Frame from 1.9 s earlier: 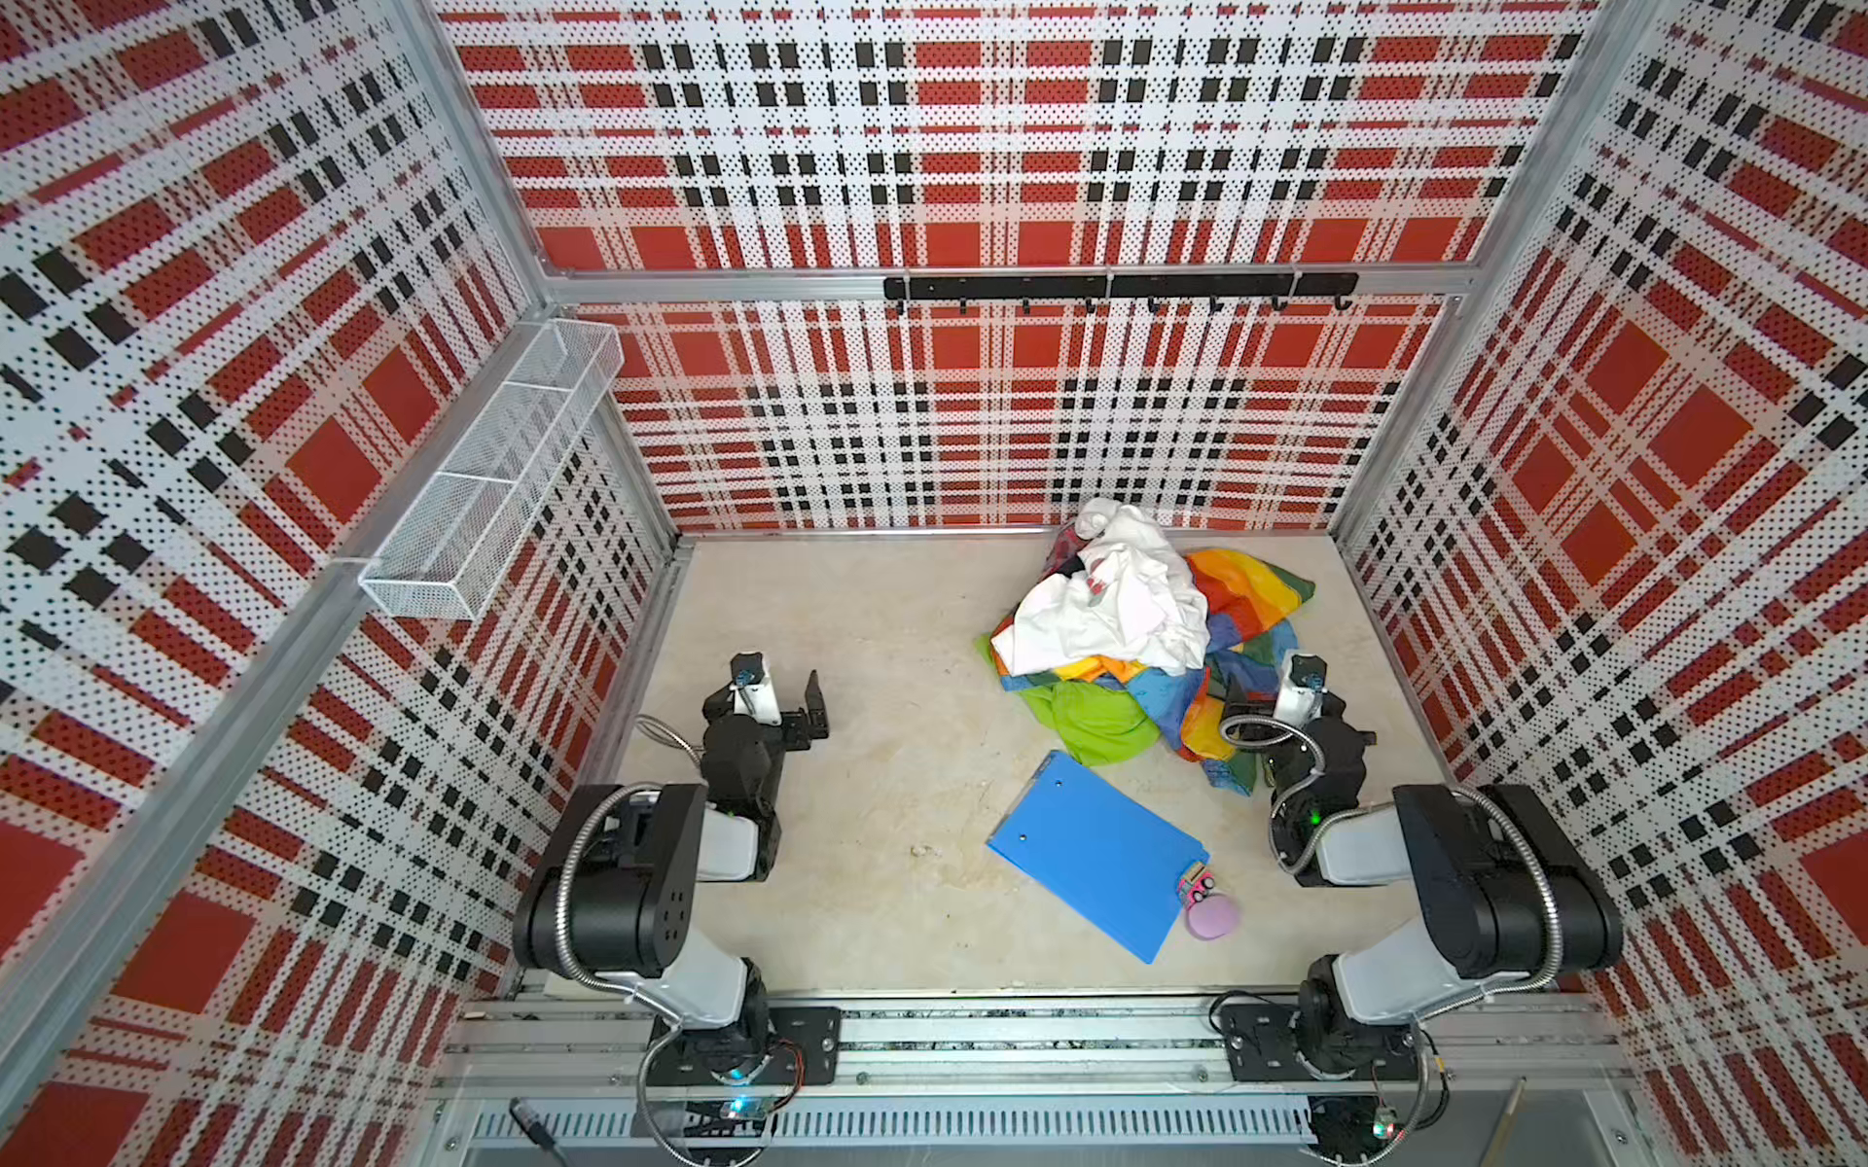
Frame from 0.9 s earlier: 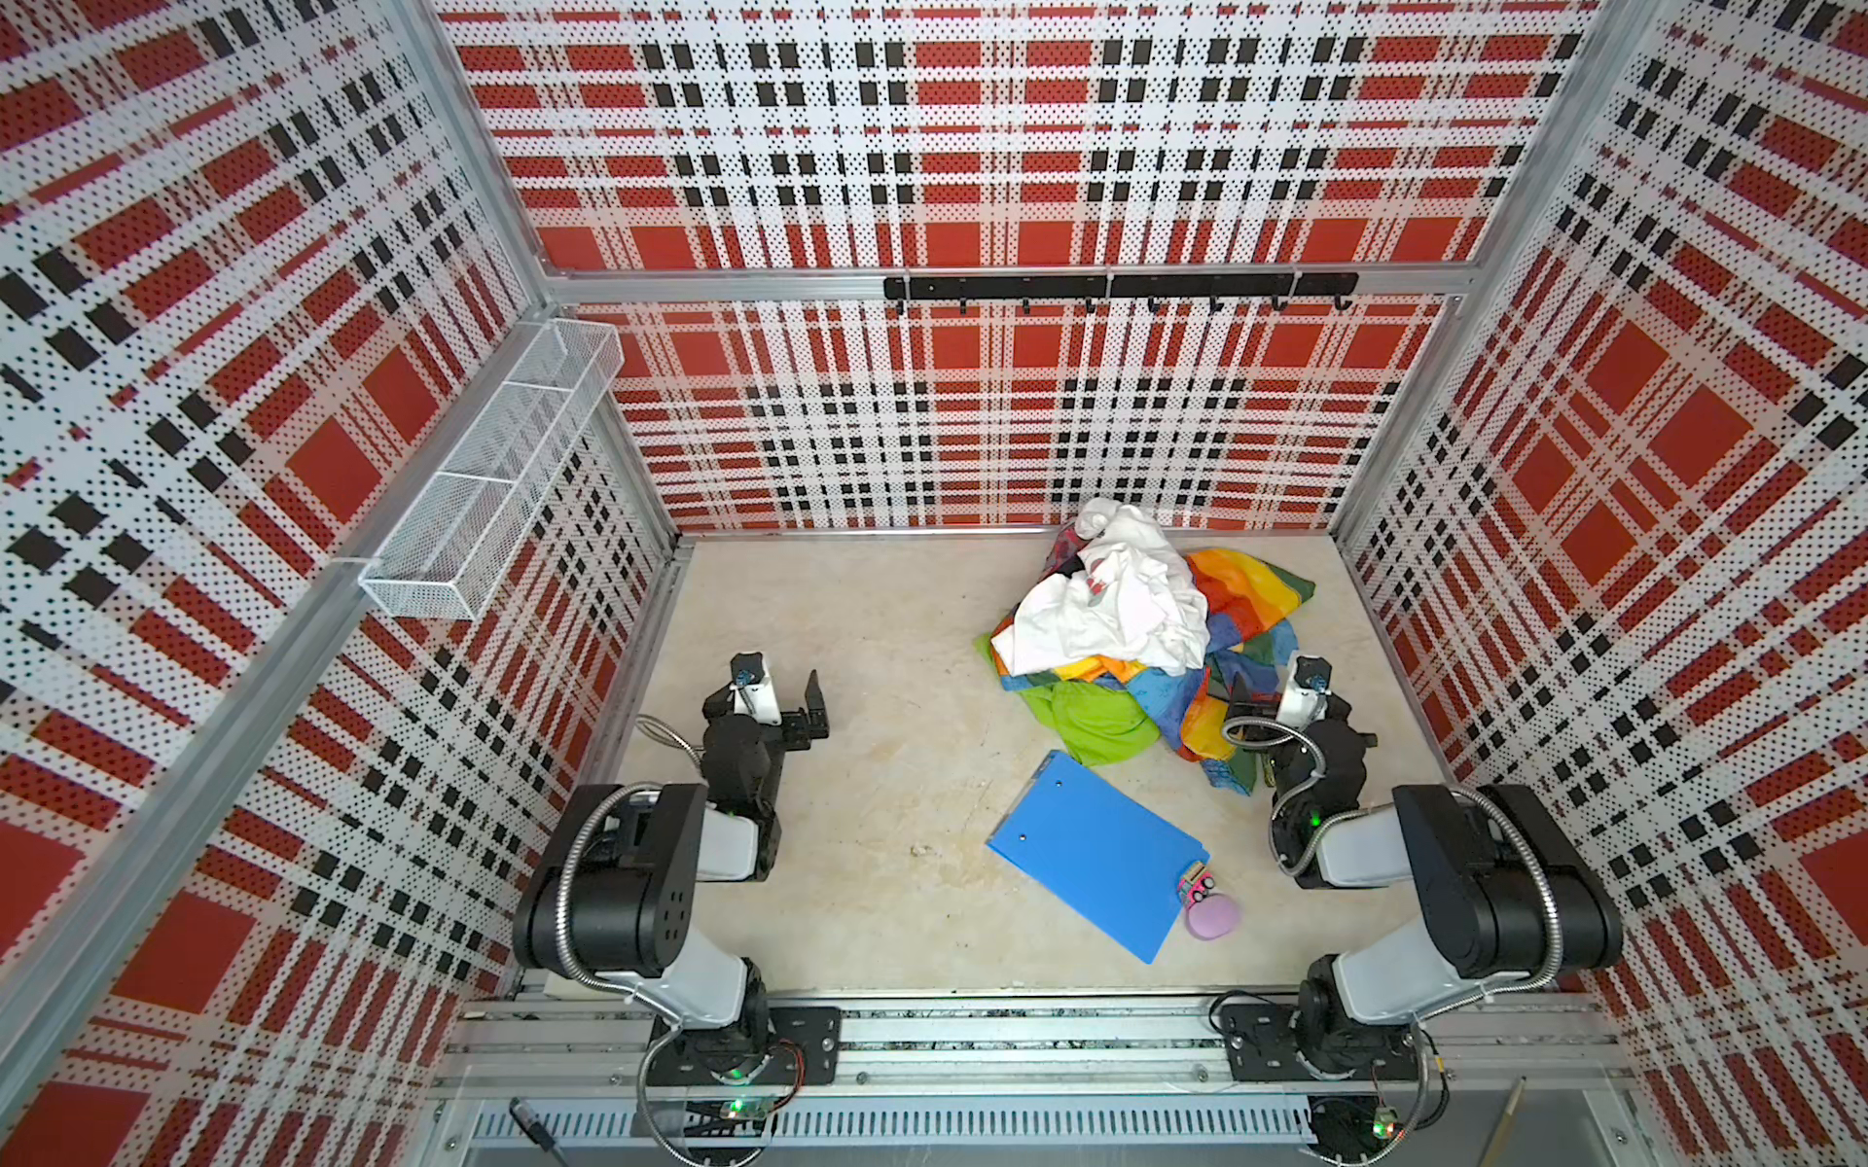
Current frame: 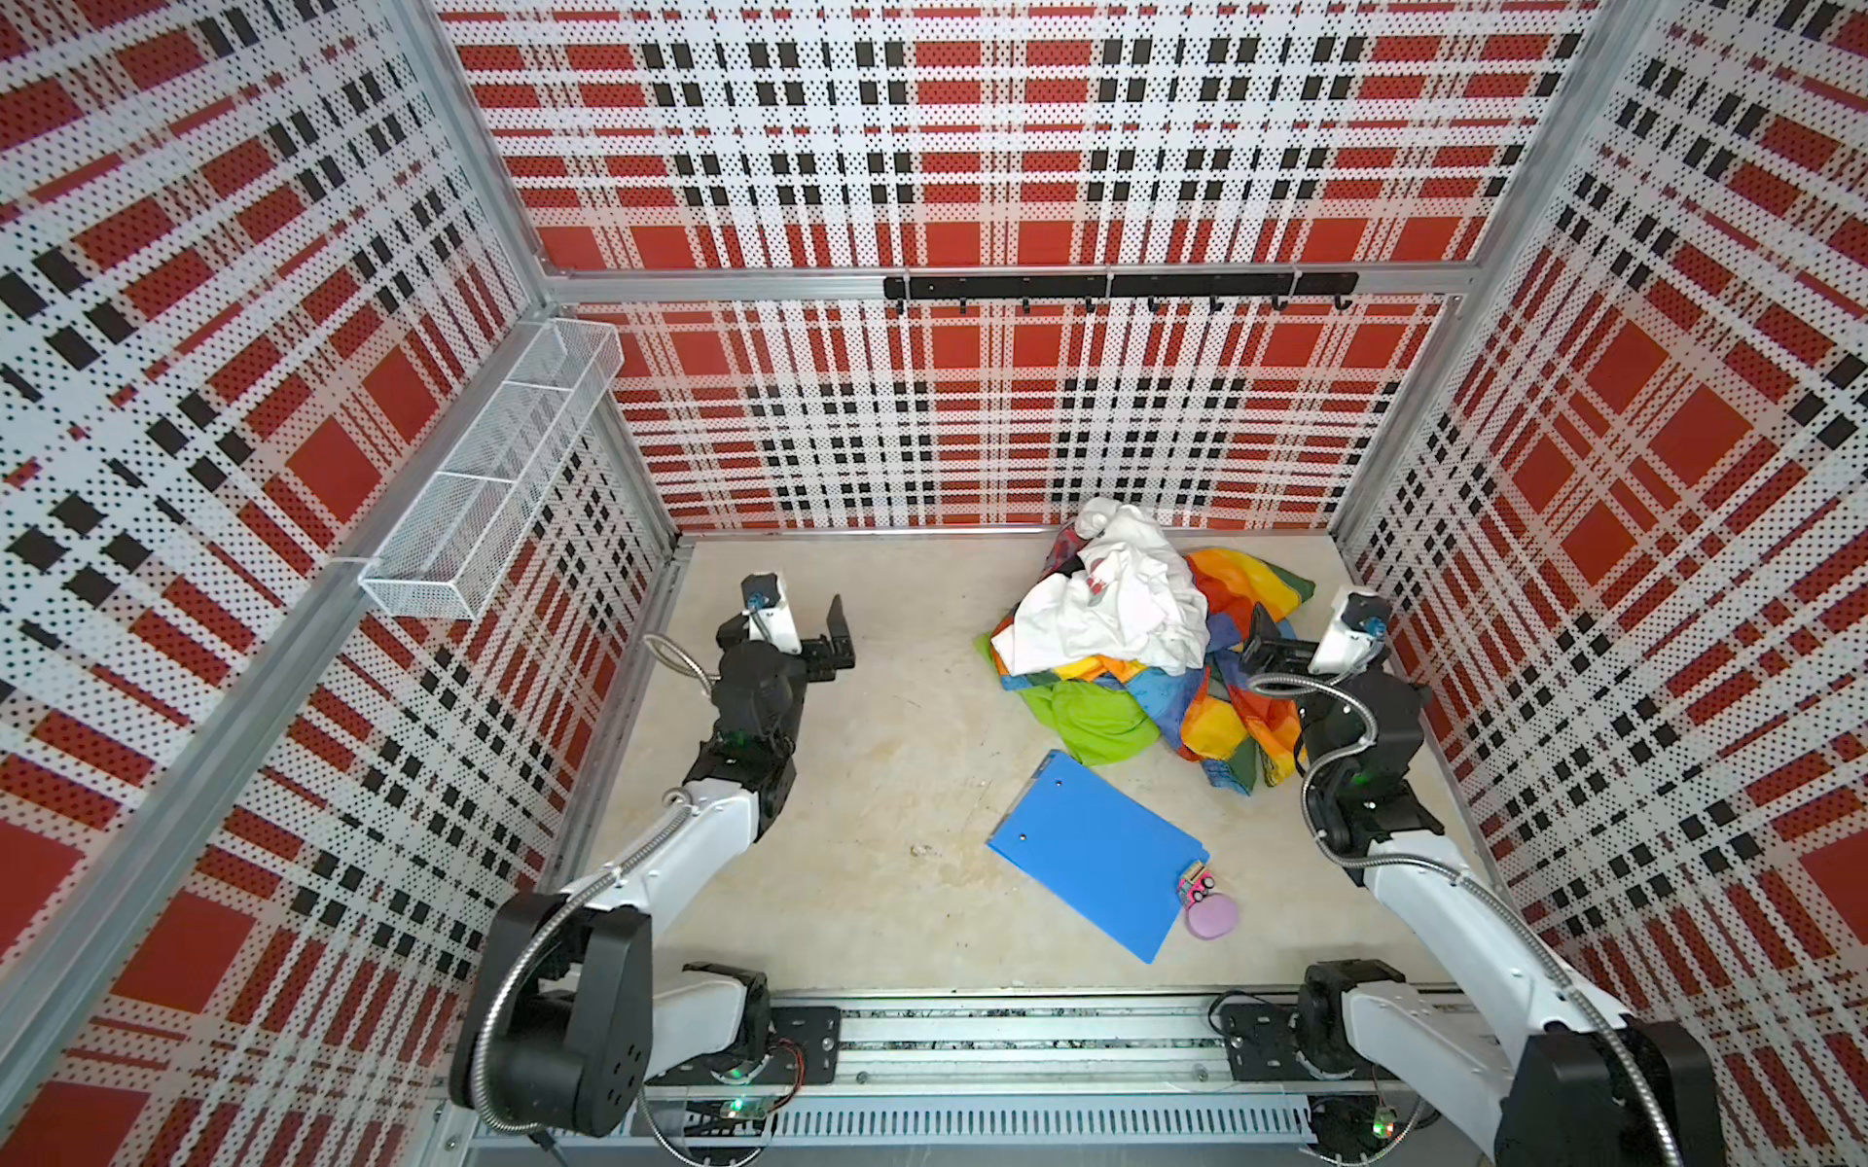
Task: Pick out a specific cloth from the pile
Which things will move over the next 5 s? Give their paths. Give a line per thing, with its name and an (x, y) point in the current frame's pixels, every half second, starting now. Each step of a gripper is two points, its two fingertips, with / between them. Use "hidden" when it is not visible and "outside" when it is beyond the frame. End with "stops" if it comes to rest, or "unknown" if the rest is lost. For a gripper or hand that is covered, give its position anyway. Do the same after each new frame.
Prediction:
white cloth: (1112, 601) (1112, 601) (1106, 598) (1100, 592) (1184, 590) (1217, 615) (1224, 645) (1241, 641) (1249, 631) stops
rainbow cloth: (1191, 659) (1191, 659) (1191, 659) (1191, 662) (1172, 671) (1161, 670) (1159, 668) stops
robot's left gripper: (764, 601)/(839, 597) (849, 520)/(919, 534) (876, 565)/(939, 580) (880, 569)/(942, 585) (877, 567)/(938, 582) (877, 568)/(939, 582) (877, 569)/(938, 582) (876, 566)/(938, 580) (850, 559)/(911, 566) stops
robot's right gripper: (1255, 603)/(1334, 614) (1179, 556)/(1241, 575) (1111, 622)/(1165, 644) (1142, 626)/(1148, 629) (1256, 553)/(1262, 557) (1229, 656)/(1265, 679) (1213, 570)/(1276, 590) (1096, 572)/(1151, 577) (1050, 649)/(1118, 636) (1101, 635)/(1112, 632) (1140, 677)/(1157, 674)

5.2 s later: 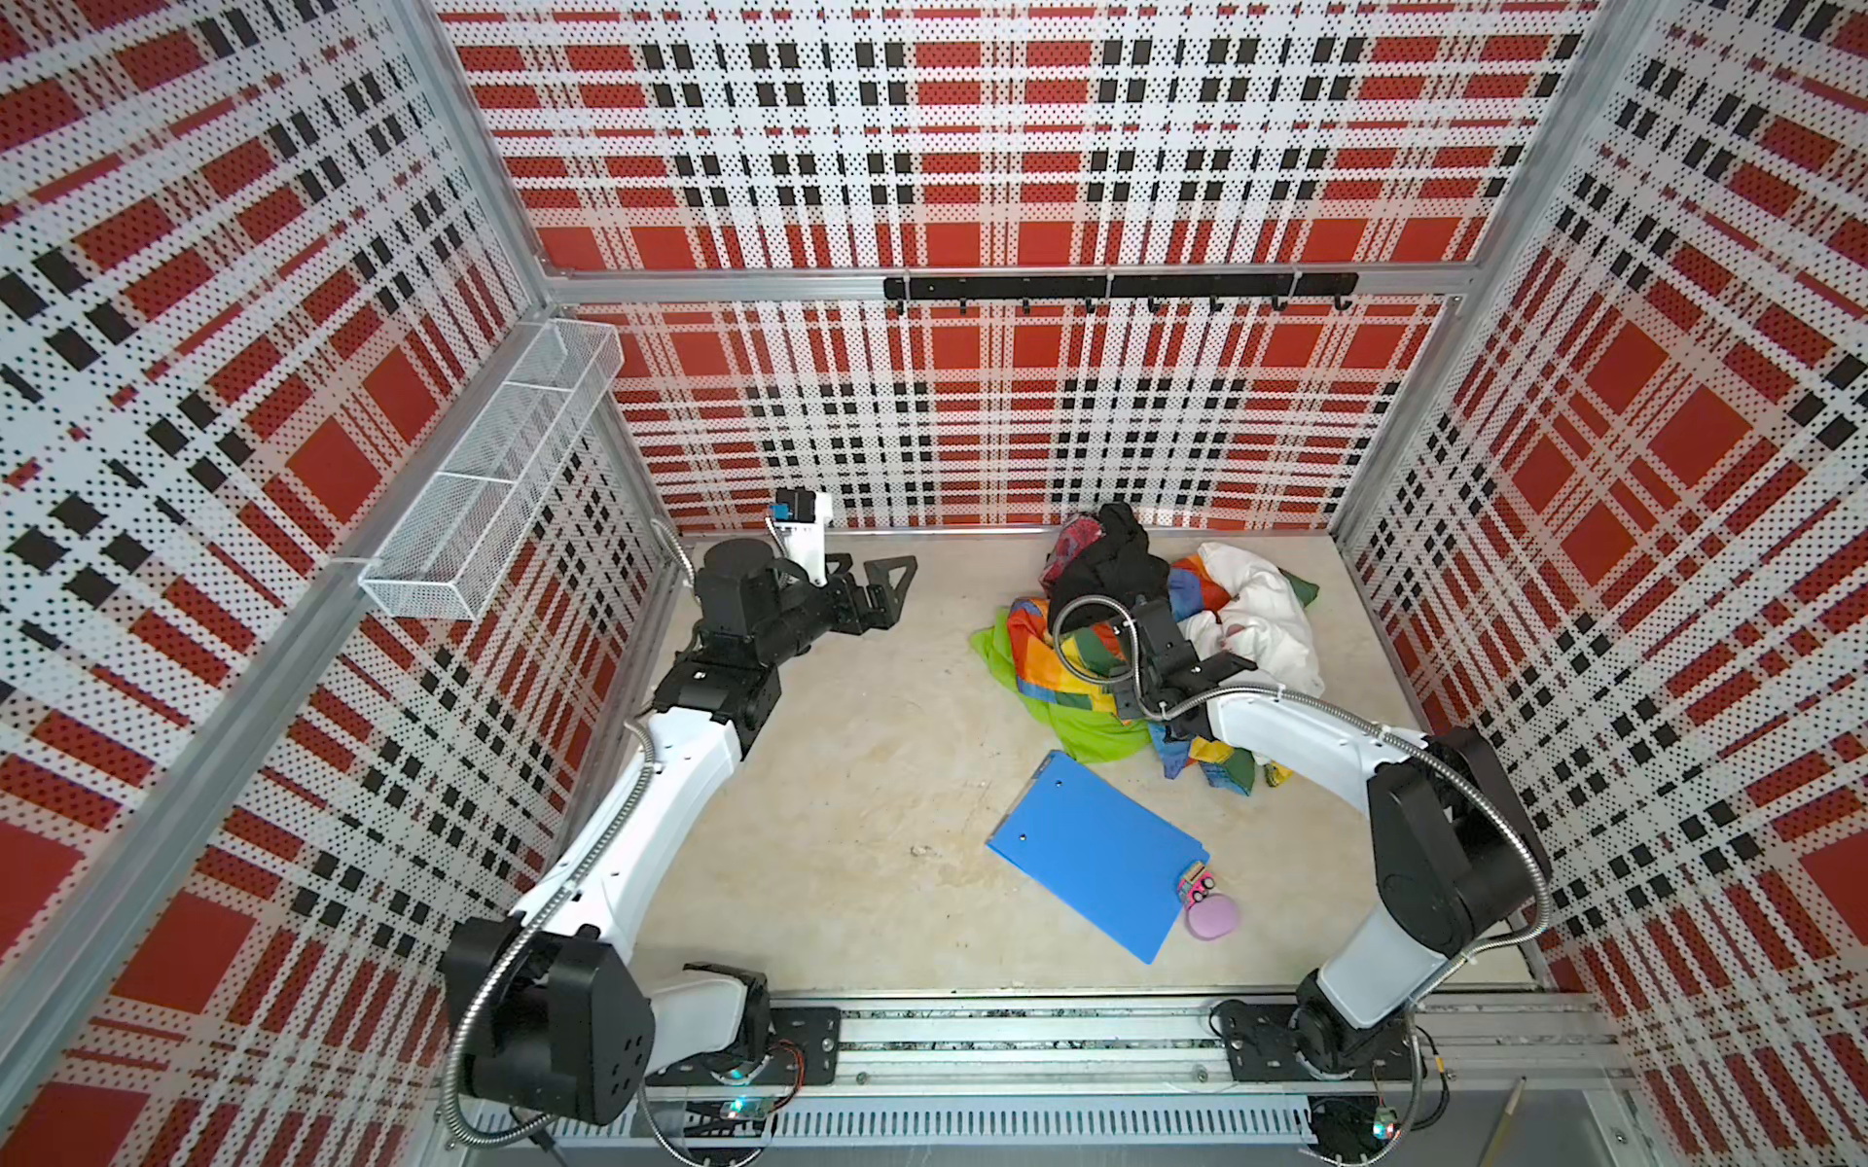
black printed shirt: (1106, 569) (1106, 577) (1106, 579) (1109, 572) (1116, 557) (1125, 531) (1165, 473) (1248, 447) (1287, 488) (1216, 483) (1180, 493)
white cloth: (1252, 627) (1244, 663) (1242, 660) (1241, 657) (1244, 664) (1246, 656) (1246, 656) hidden hidden (1246, 656) (1246, 656)
robot's left gripper: (852, 558)/(912, 564) (851, 556)/(911, 562) (852, 557)/(912, 562) (851, 554)/(910, 559) (852, 554)/(911, 560) (856, 555)/(915, 561) (871, 560)/(928, 569) (903, 569)/(957, 584) (916, 568)/(963, 588) (1025, 570)/(1055, 615) (1114, 523)/(1175, 568)
robot's right gripper: (1129, 680)/(1157, 675) (1096, 563)/(1156, 564) (1100, 569)/(1136, 574) (1133, 544)/(1134, 544) (1165, 459)/(1165, 459) (1198, 383)/(1198, 384) (1241, 282)/(1241, 282) (1407, 91)/(1408, 92) (1457, 35)/(1457, 35) (1368, 77)/(1368, 77) (1306, 126)/(1306, 126)

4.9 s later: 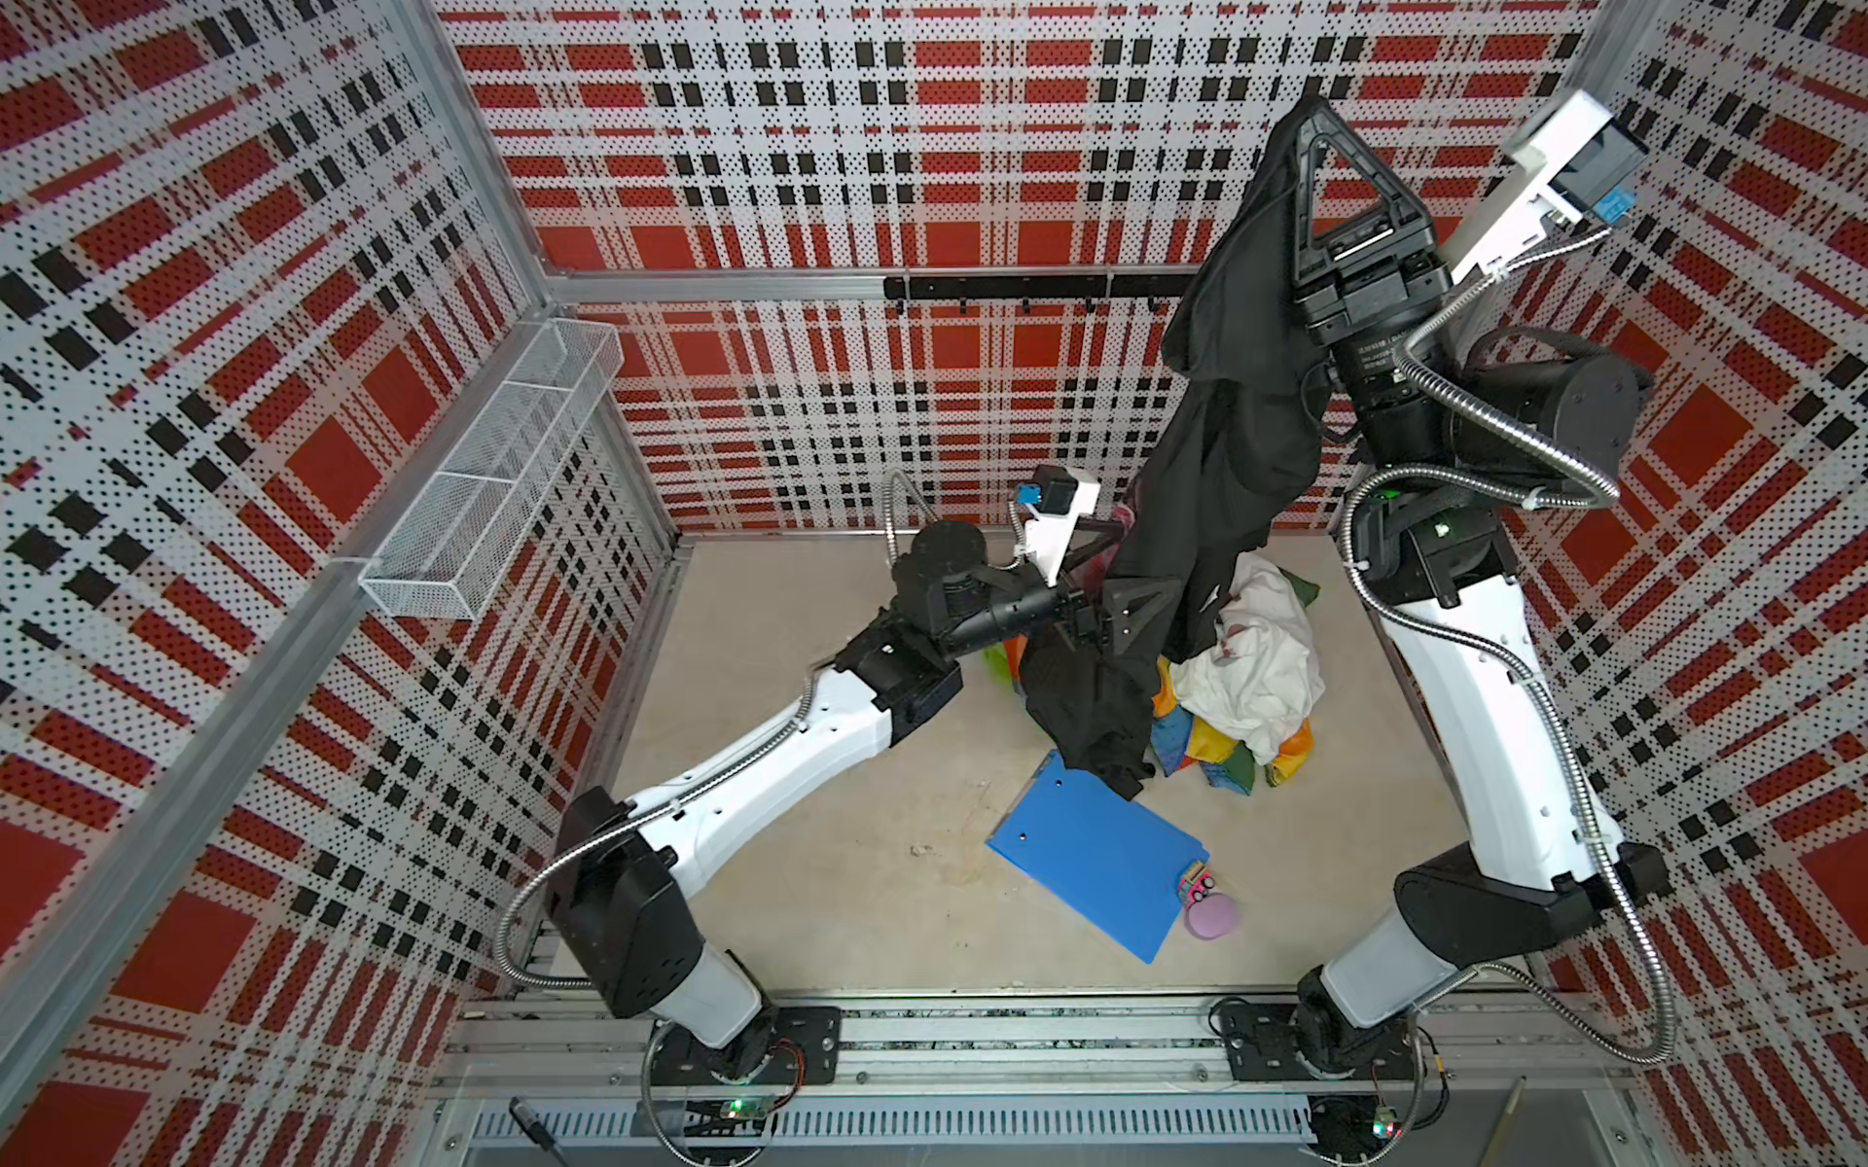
black printed shirt: (1179, 490) (1174, 509) (1072, 556) (863, 571) (809, 607) (793, 624) (819, 628) (768, 630) (810, 649) (819, 686) (829, 711)
robot's left gripper: (1121, 528)/(1174, 579) (1136, 527)/(1154, 538) (984, 465)/(986, 466) (835, 415)/(837, 416) (782, 474)/(784, 474) (705, 478)/(707, 478) (778, 487)/(780, 487) (723, 502)/(727, 501) (811, 553)/(814, 553) (763, 596)/(765, 595) (790, 632)/(794, 630)
robot's right gripper: (1313, 116)/(1313, 116) (1320, 154)/(1320, 154) (1278, 372)/(1279, 373) (973, 589)/(981, 590) (960, 640)/(1006, 638) (1032, 672)/(1087, 665) (1056, 677)/(1113, 670) stops

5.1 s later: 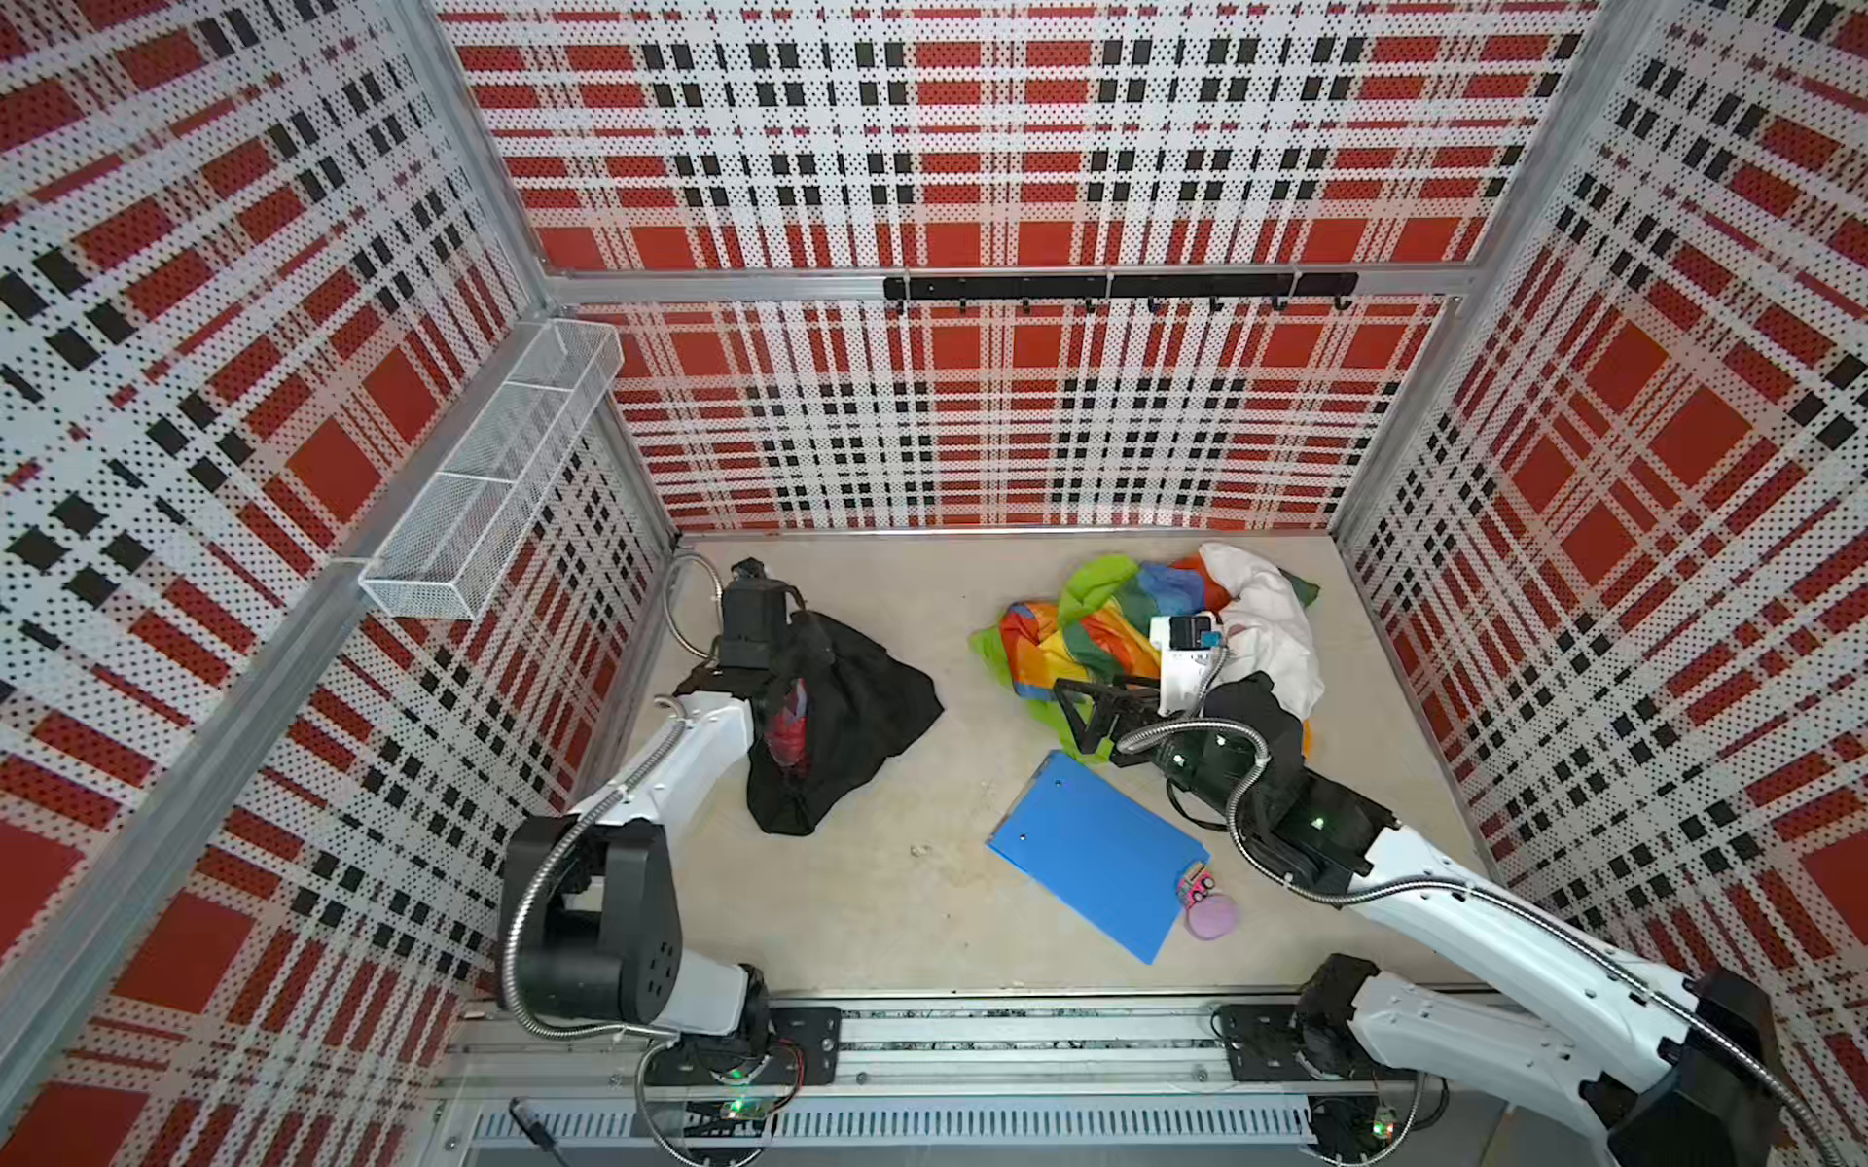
robot's left gripper: (805, 635)/(810, 633) (815, 693)/(836, 683) (788, 677)/(852, 654) (842, 625)/(872, 617) (839, 691)/(866, 684) (848, 686)/(881, 675) (798, 658)/(844, 642) (814, 718)/(856, 705) (830, 699)/(858, 688) (827, 696)/(855, 682) (814, 673)/(859, 649)

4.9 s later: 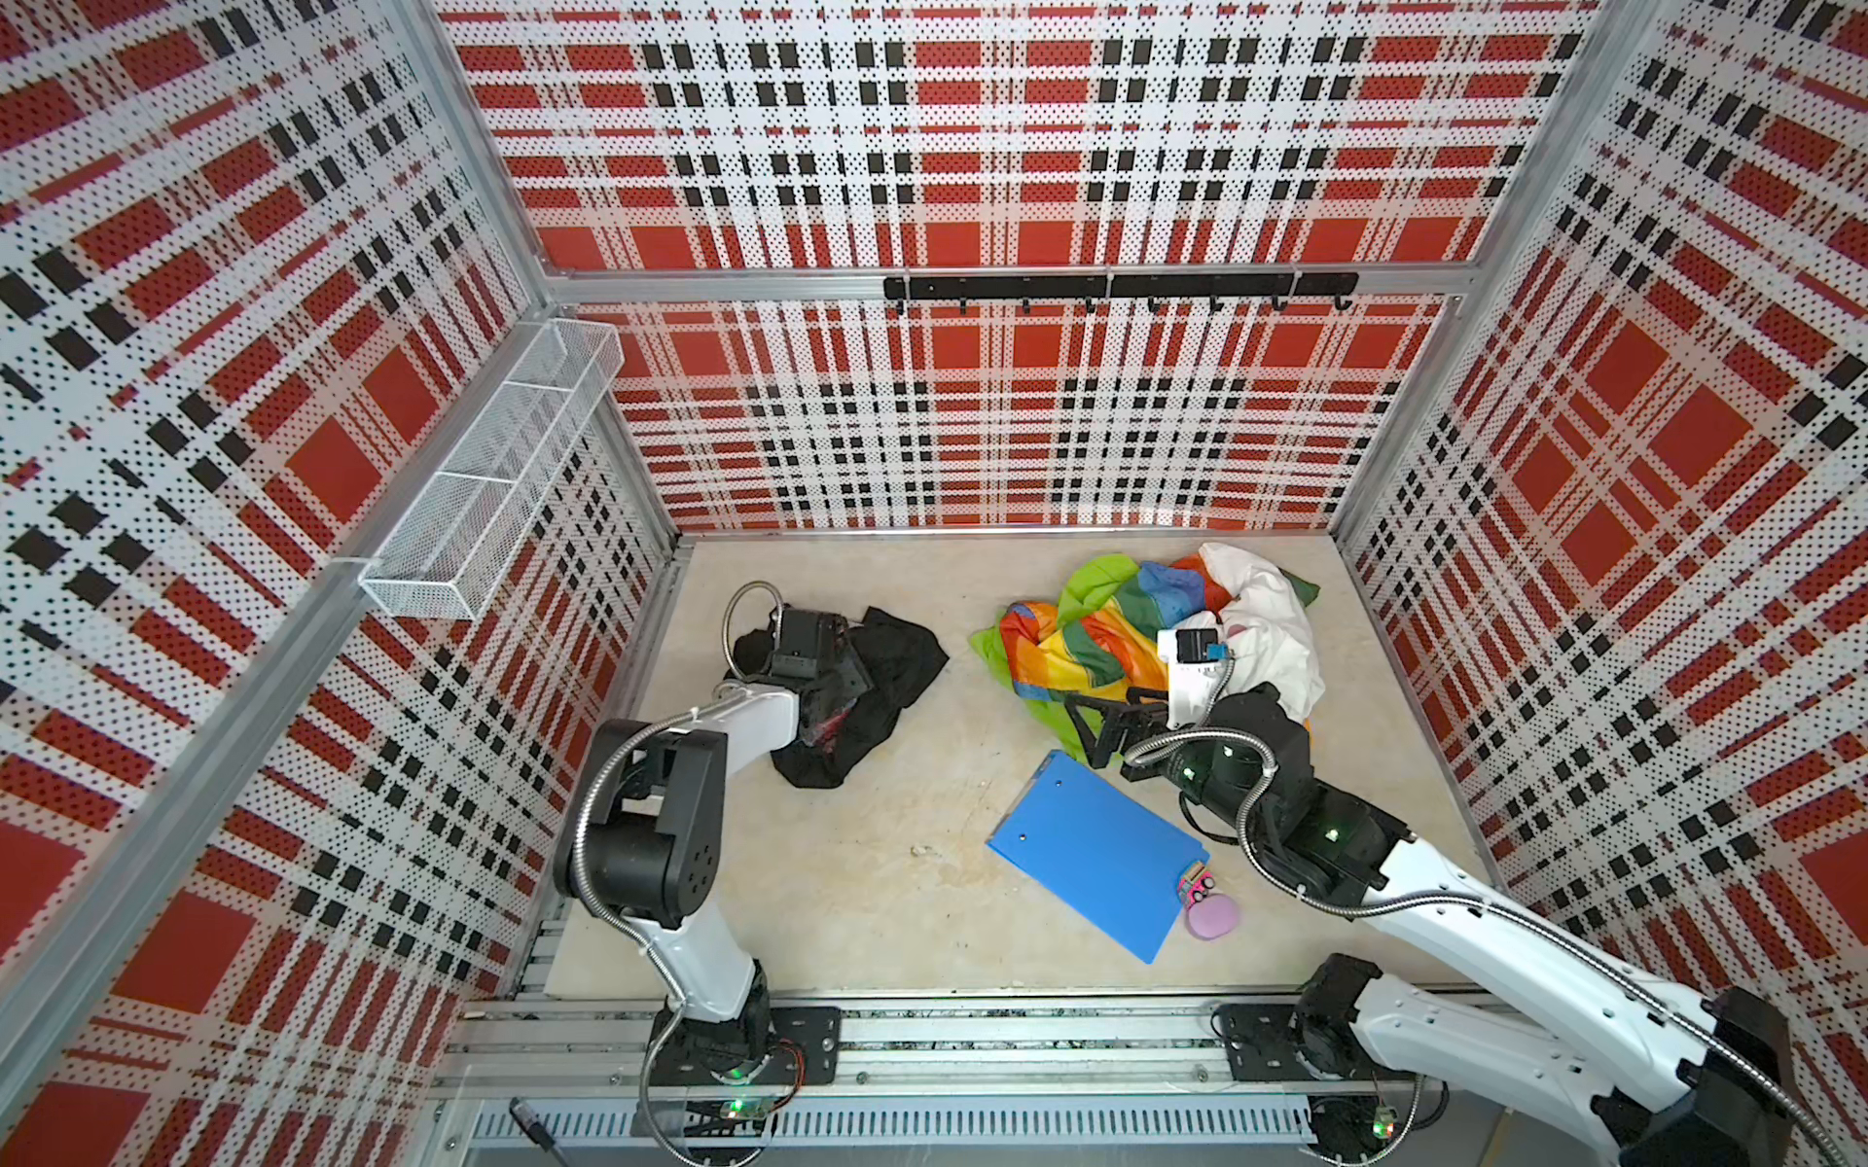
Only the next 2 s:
robot's left gripper: (819, 686)/(856, 665) (774, 622)/(843, 600) (733, 709)/(807, 690) (728, 711)/(799, 699) (744, 684)/(814, 680)
robot's right gripper: (1068, 699)/(1128, 691) (1106, 697)/(1176, 687) (1236, 667)/(1314, 683) stops

